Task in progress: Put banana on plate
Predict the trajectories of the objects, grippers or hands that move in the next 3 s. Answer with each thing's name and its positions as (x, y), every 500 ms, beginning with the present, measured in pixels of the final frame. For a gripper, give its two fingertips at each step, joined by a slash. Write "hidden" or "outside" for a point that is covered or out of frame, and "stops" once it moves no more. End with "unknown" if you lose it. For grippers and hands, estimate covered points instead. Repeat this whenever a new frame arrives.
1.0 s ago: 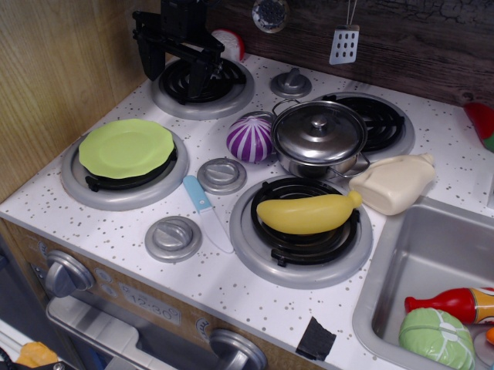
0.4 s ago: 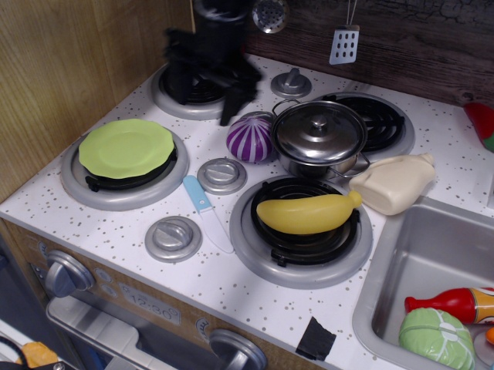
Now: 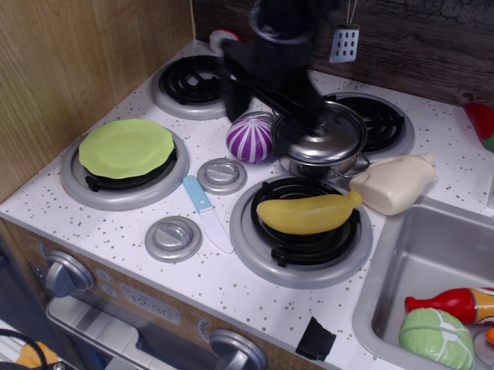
yellow toy banana: (308, 214) (308, 214) (308, 214) (301, 217) (260, 185) (160, 129) (132, 139)
black robot gripper: (232, 121)/(278, 156) (267, 161)/(311, 201) (287, 201)/(329, 244) (279, 213)/(317, 240) (238, 180)/(269, 210) (140, 130)/(167, 159) (113, 140)/(142, 165)

